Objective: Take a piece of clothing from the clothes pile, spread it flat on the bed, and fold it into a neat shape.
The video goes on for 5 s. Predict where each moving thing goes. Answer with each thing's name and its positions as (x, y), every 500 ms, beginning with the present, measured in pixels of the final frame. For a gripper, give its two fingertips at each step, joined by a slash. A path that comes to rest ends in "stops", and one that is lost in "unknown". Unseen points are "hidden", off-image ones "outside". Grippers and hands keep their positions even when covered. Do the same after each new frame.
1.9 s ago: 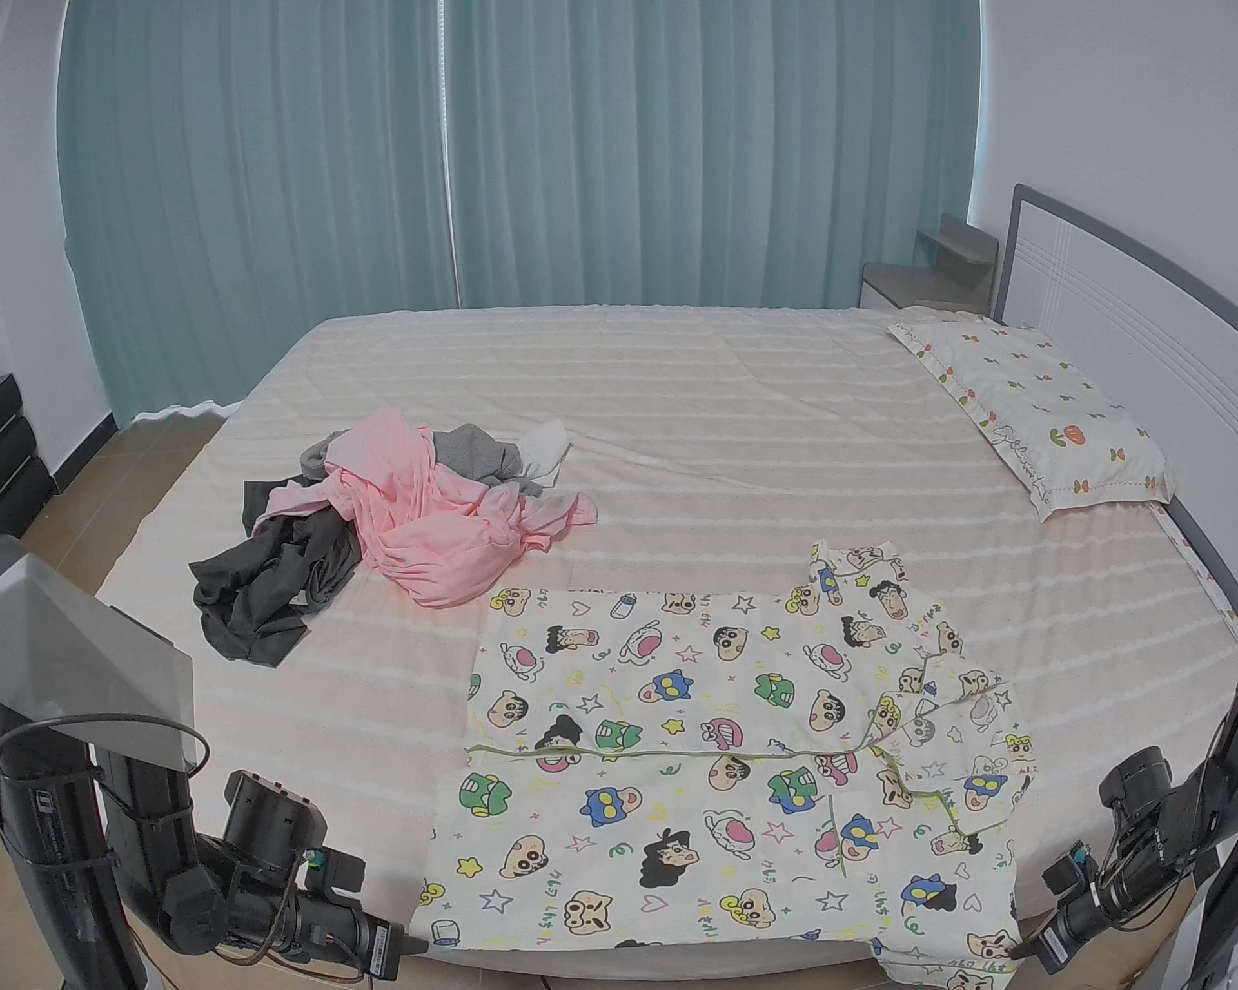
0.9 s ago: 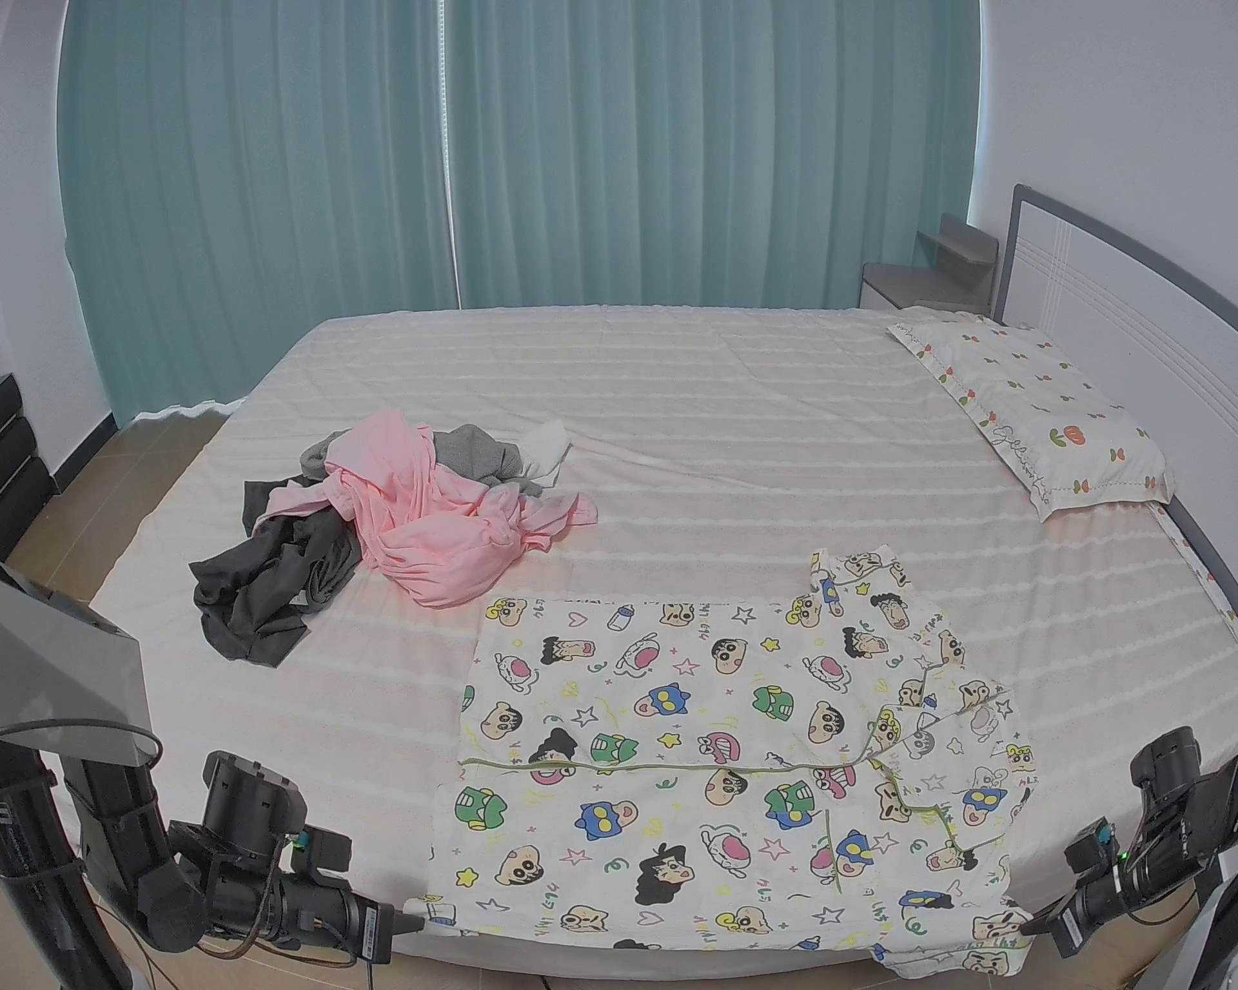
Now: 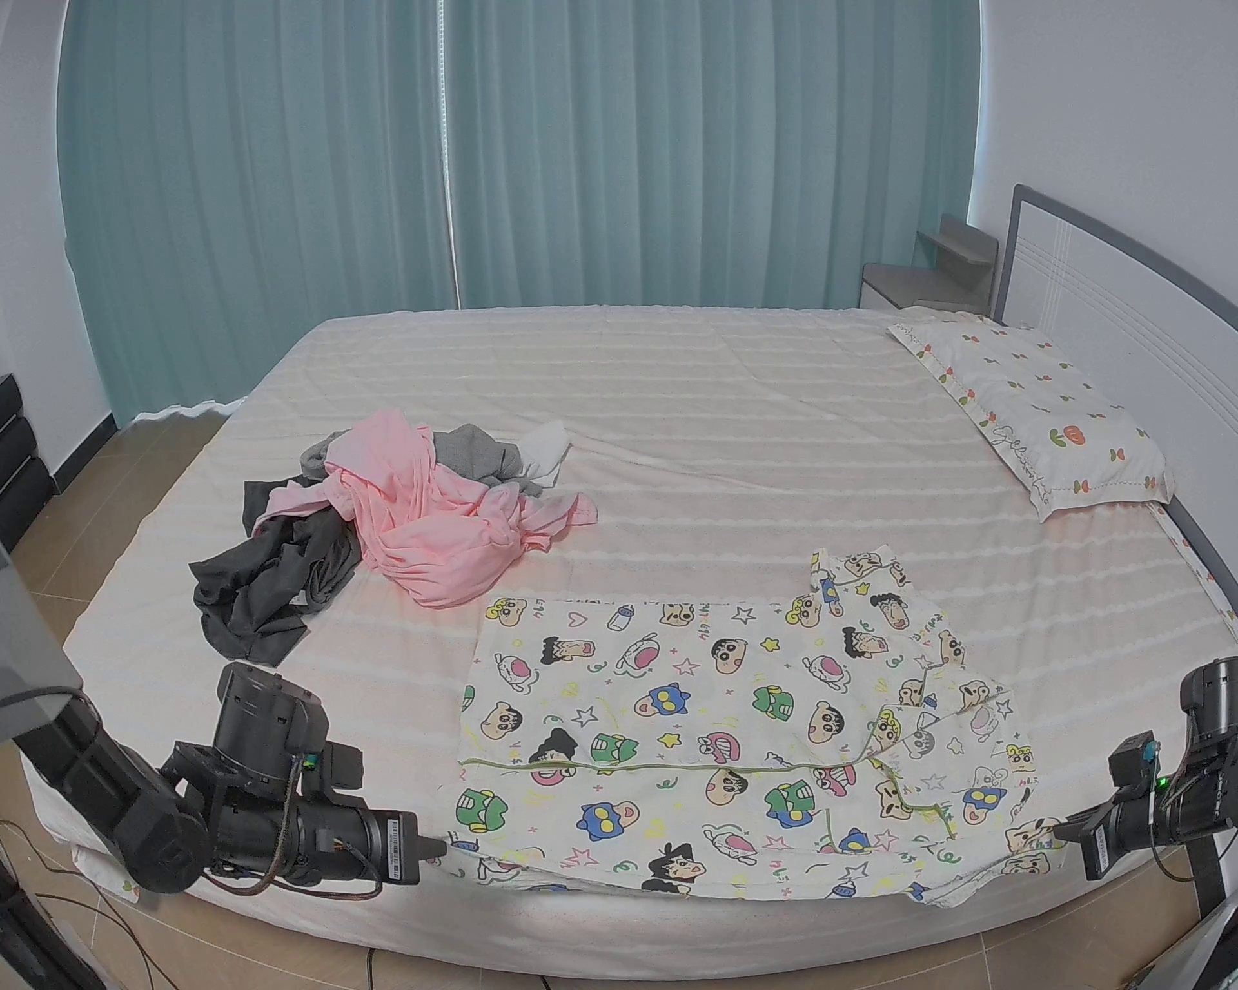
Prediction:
cartoon-print pajama shirt: (750, 742) (748, 739) (743, 750) (739, 766) stops
robot's left gripper: (437, 847)/(440, 847) (405, 859)/(408, 860) (386, 889)/(390, 889) (381, 902)/(384, 902) (391, 884)/(395, 885) (399, 870)/(402, 871) stops
robot's right gripper: (1057, 827)/(1059, 825) (1062, 842)/(1065, 840) (1069, 849)/(1072, 846) (1068, 858)/(1071, 856) (1053, 861)/(1055, 859) (981, 901)/(1034, 847) (948, 934)/(994, 874) (935, 933)/(984, 877) (935, 928)/(987, 874) (951, 899)/(959, 892) (964, 894)/(967, 891)

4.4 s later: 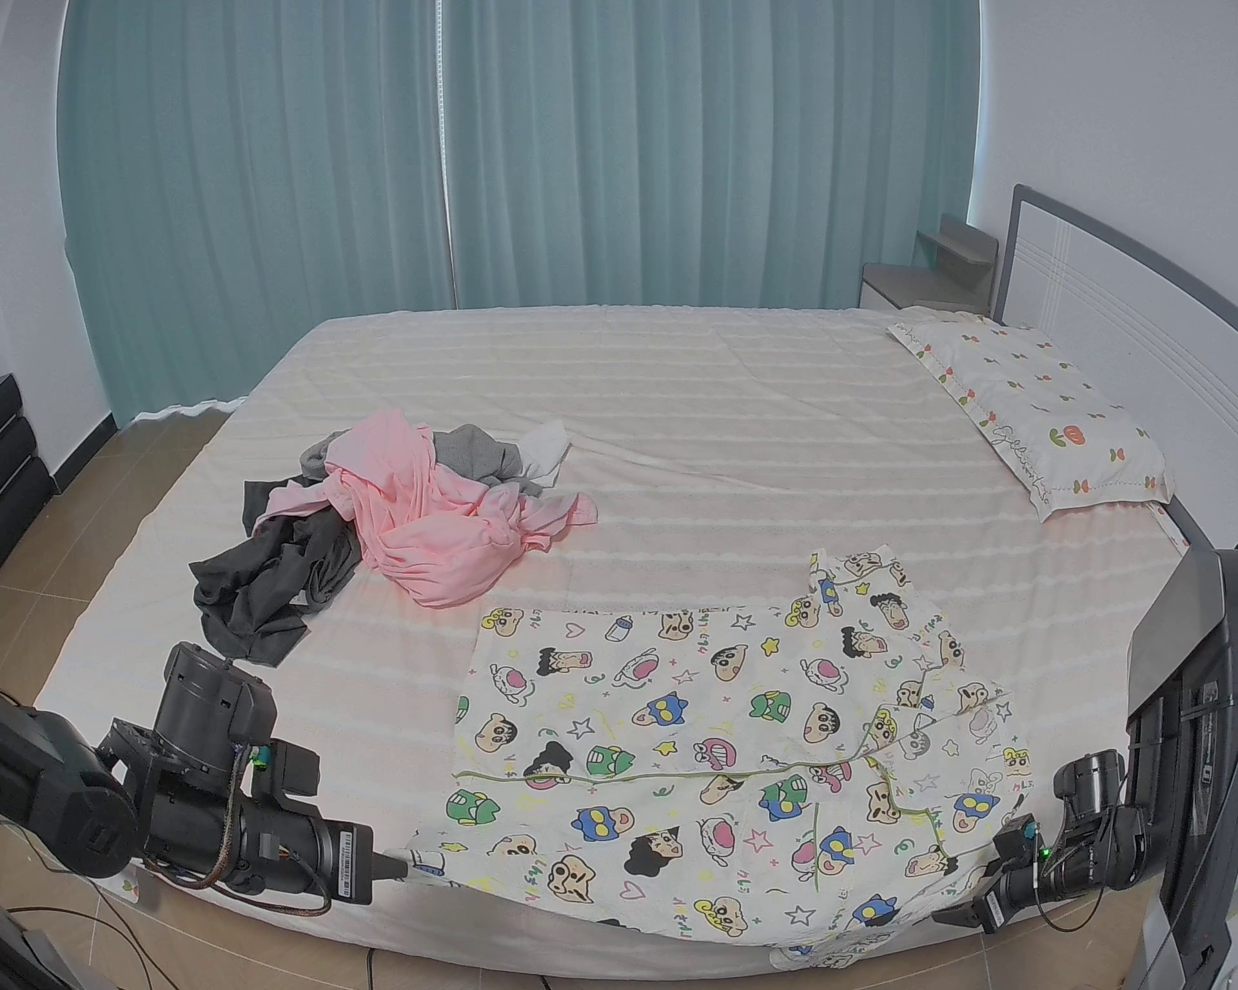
robot's left gripper: (400, 869)/(404, 870) (399, 873)/(402, 873) (398, 877)/(401, 878) (398, 879)/(401, 880) (400, 881)/(404, 882) (401, 882)/(405, 883) (399, 887)/(403, 887) (396, 894)/(400, 894) (392, 905)/(396, 905) (381, 944)/(384, 945) (413, 900)/(416, 900)
robot's right gripper: (937, 910)/(970, 878) (958, 896)/(961, 894) (972, 887)/(974, 885) (990, 856)/(992, 854) (976, 879)/(998, 859) (931, 918)/(978, 869) (959, 883)/(962, 880) (972, 867)/(974, 865) (994, 875)/(996, 873) (1007, 849)/(1009, 847) (1013, 837)/(1015, 835)

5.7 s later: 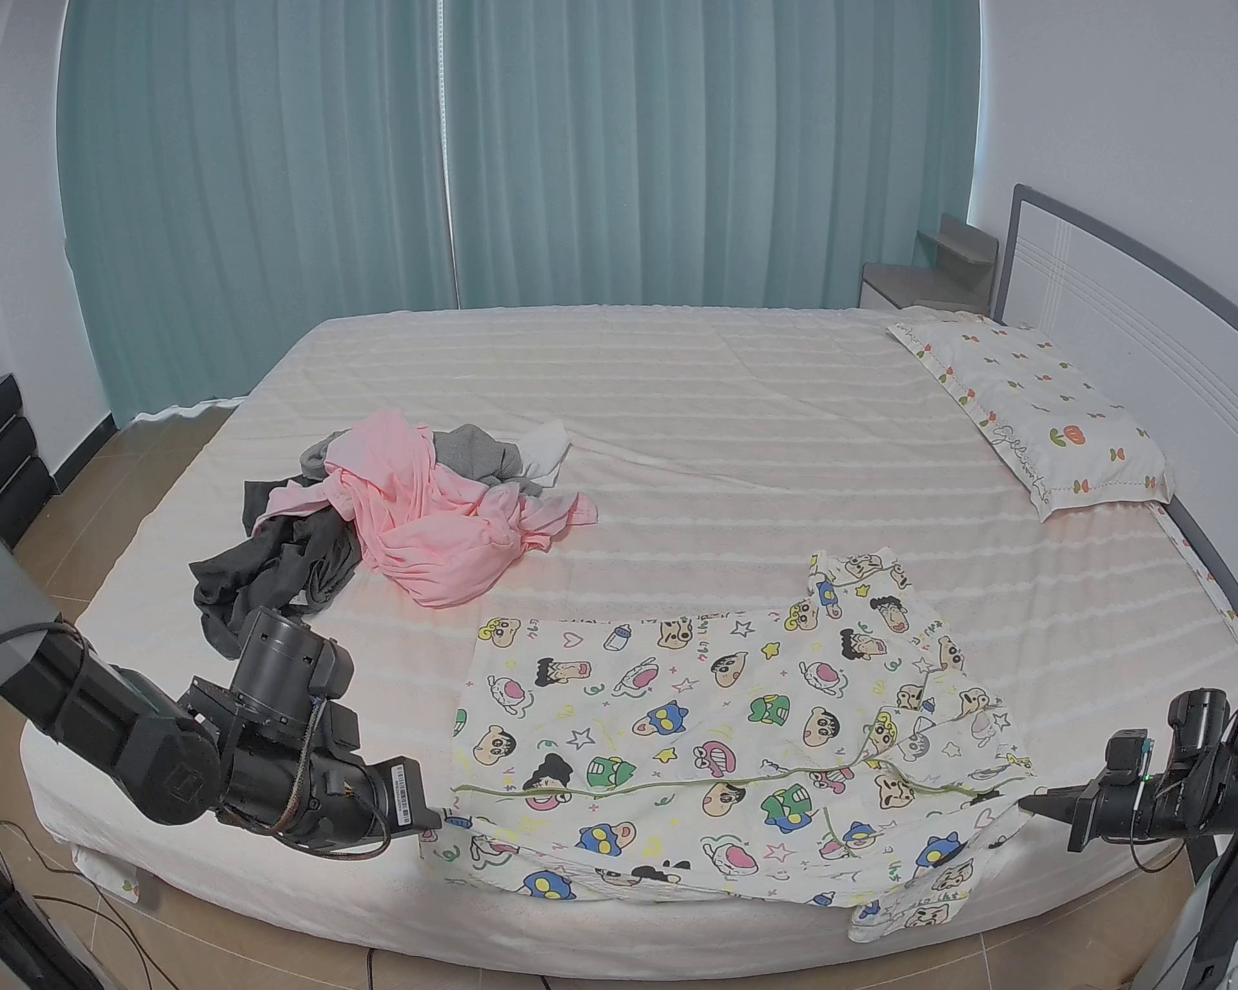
robot's left gripper: (433, 823)/(437, 822) (447, 790)/(451, 789) (457, 750)/(460, 748) (471, 725)/(474, 723) (447, 755)/(513, 708) (454, 743)/(514, 689) (449, 739)/(503, 680) stops
robot's right gripper: (1021, 799)/(1023, 797) (1014, 755)/(1016, 754) (1010, 725)/(1012, 724) (996, 705)/(998, 705) (969, 712)/(1008, 711) (985, 786)/(1028, 796) (970, 822)/(1024, 831) (939, 832)/(1003, 831) (963, 838)/(969, 837) (968, 844)/(971, 844) (1000, 788)/(1003, 789)

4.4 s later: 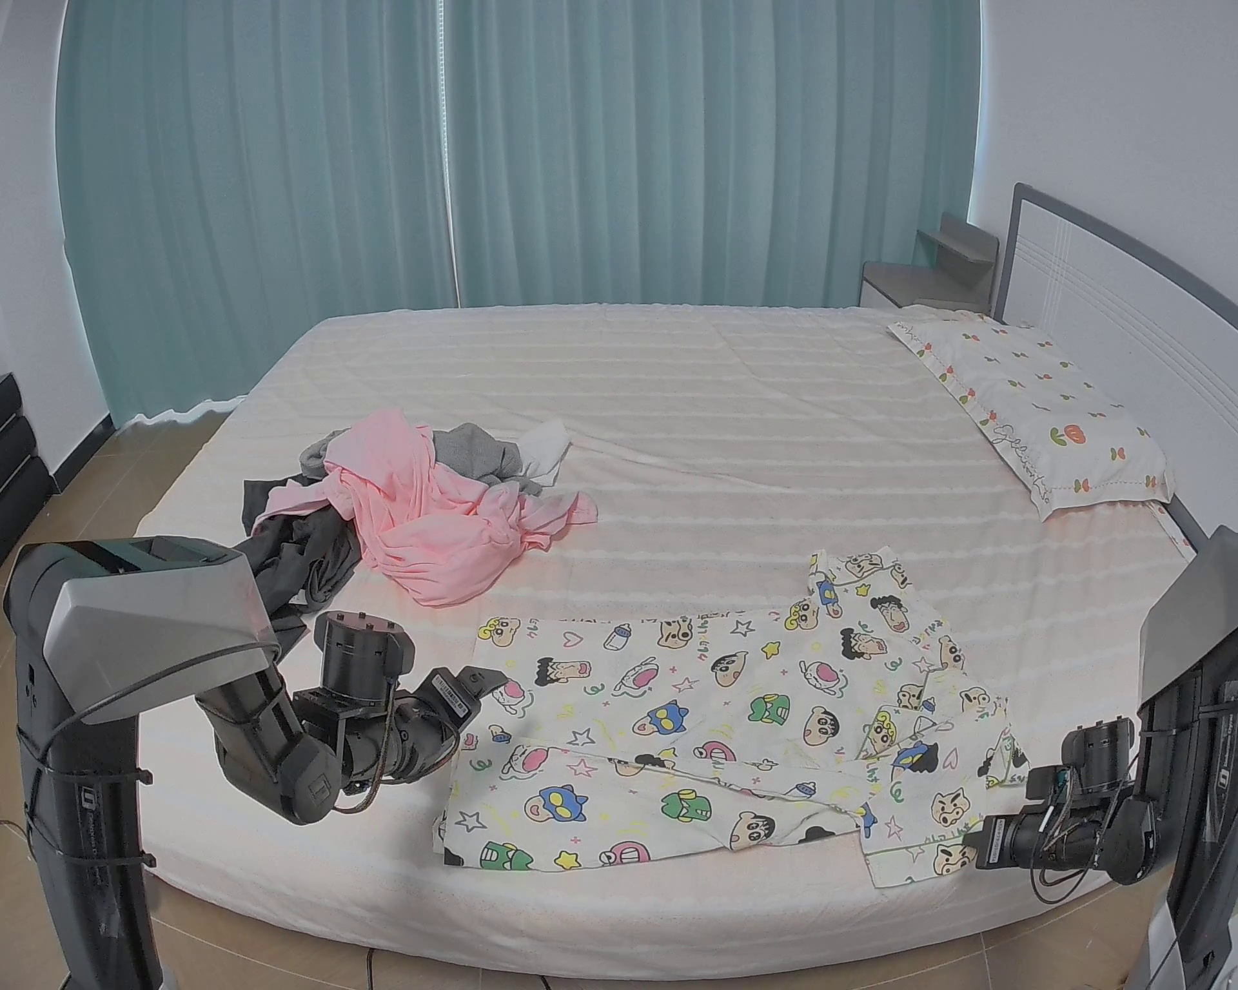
robot's left gripper: (448, 741)/(502, 682) (450, 735)/(503, 677) (436, 754)/(503, 716) (444, 765)/(515, 726) (460, 750)/(533, 735) (476, 747)/(546, 735) (495, 762)/(498, 762) (482, 755)/(485, 754) (453, 769)/(456, 769) (427, 823)/(430, 823) (434, 839)/(437, 839)
robot's right gripper: (968, 842)/(971, 841) (991, 805)/(994, 805) (1022, 732)/(1025, 732) (1032, 713)/(1034, 714) (1031, 719)/(1033, 719) (1026, 718)/(1028, 719) (1024, 722)/(1026, 722) (1025, 724)/(1028, 725) (1028, 741)/(1030, 741) (1037, 755)/(1040, 755) (1041, 733)/(1043, 733)

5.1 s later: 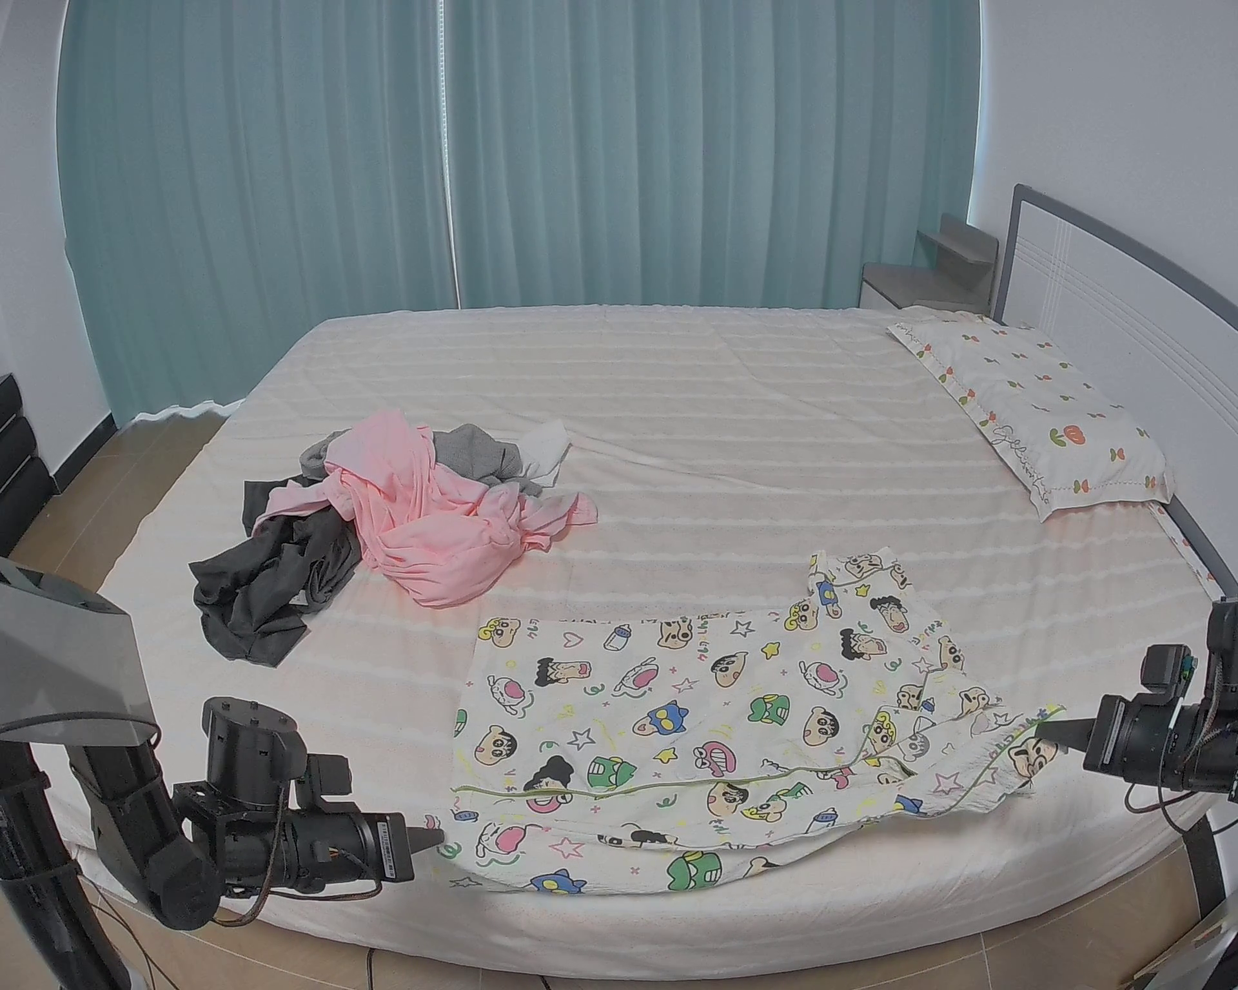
robot's left gripper: (437, 834)/(440, 834) (450, 792)/(453, 791) (454, 793)/(457, 792) (451, 782)/(454, 781) (440, 781)/(468, 773) (426, 774)/(490, 741) stops
robot's right gripper: (1040, 725)/(1042, 726) (1018, 679)/(1021, 680) (987, 661)/(989, 662) (970, 648)/(973, 650) (942, 645)/(977, 660) (920, 670)/(979, 703) (870, 668)/(930, 703) (859, 667)/(918, 703) (860, 671)/(918, 706) (887, 693)/(889, 695) (899, 691)/(902, 693)

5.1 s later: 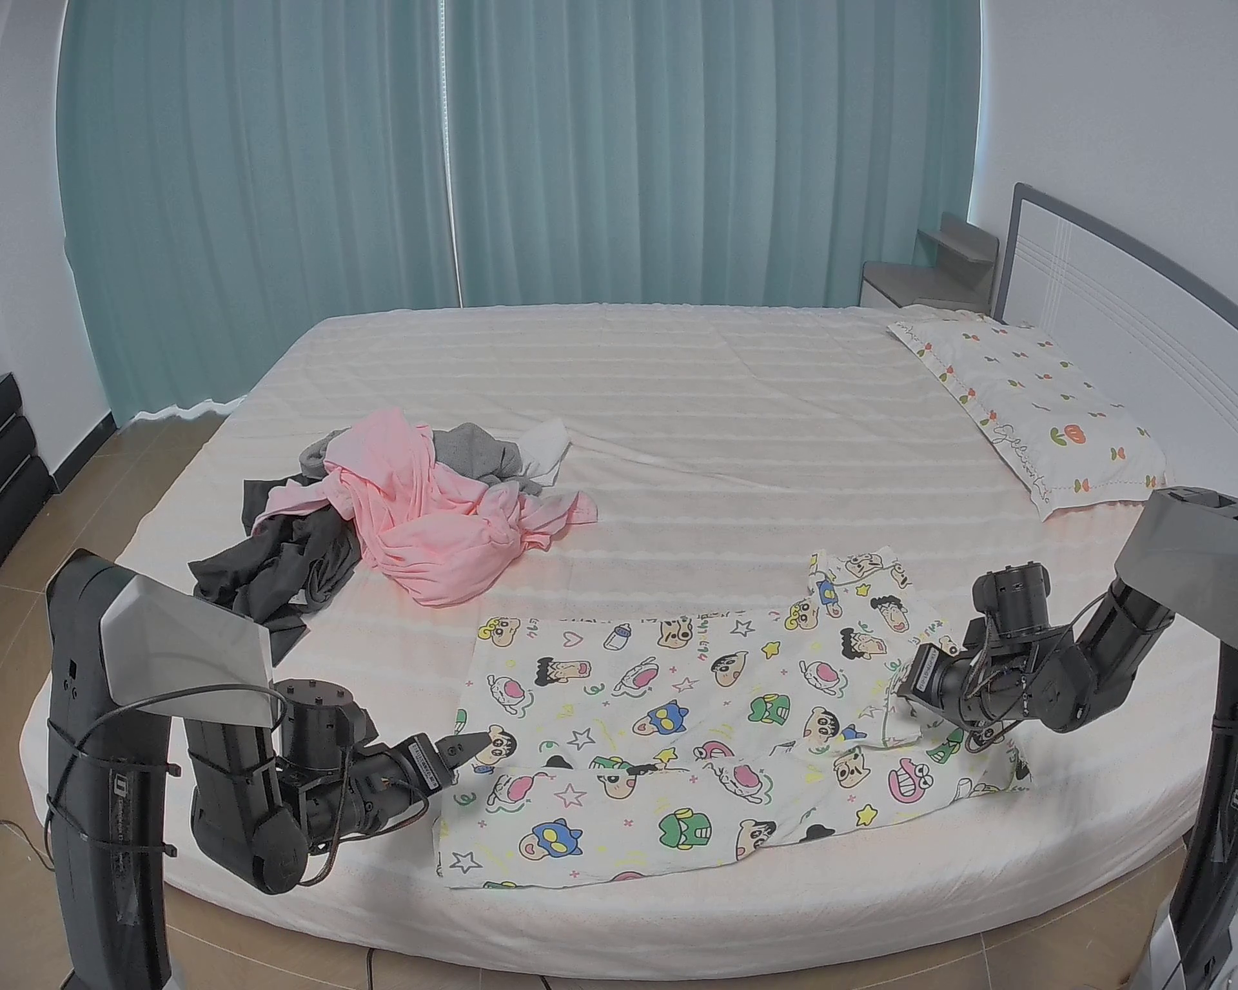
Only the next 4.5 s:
robot's right gripper: (902, 690)/(905, 692) (933, 712)/(936, 714) (948, 734)/(951, 735) (939, 779)/(952, 784) (909, 764)/(977, 789) (820, 758)/(887, 791) (798, 774)/(866, 806) (827, 739)/(896, 776) (916, 728)/(986, 758) (962, 750)/(1027, 784)

